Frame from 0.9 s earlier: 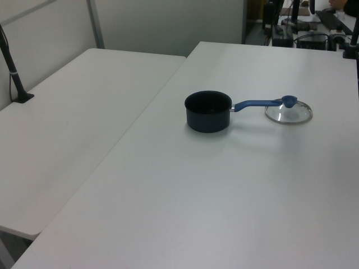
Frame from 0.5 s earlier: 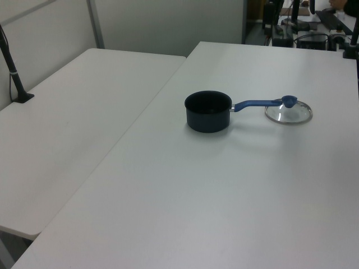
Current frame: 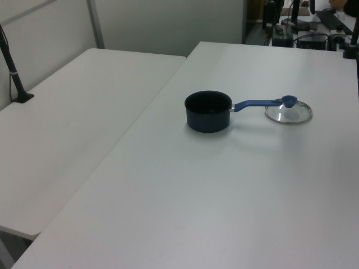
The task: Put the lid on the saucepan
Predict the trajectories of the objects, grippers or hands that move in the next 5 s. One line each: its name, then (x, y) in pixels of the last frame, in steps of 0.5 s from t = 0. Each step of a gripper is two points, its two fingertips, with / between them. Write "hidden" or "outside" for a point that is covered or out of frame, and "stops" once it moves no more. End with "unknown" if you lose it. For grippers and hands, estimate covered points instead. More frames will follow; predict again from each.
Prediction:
glass lid with blue knob: (288, 111) (288, 111) (288, 111) (288, 111) (288, 110) (290, 100) (284, 75) (243, 70) (215, 84) (207, 97) (206, 99)
gripper: (276, 23)/(269, 33) (293, 49)/(294, 59) (295, 90)/(297, 101) (291, 92)/(292, 102) (286, 102)/(287, 109) (286, 97)/(287, 104) (286, 63)/(285, 69) (244, 63)/(236, 67) (218, 78)/(206, 79) (210, 91)/(198, 92) (210, 94)/(197, 95)

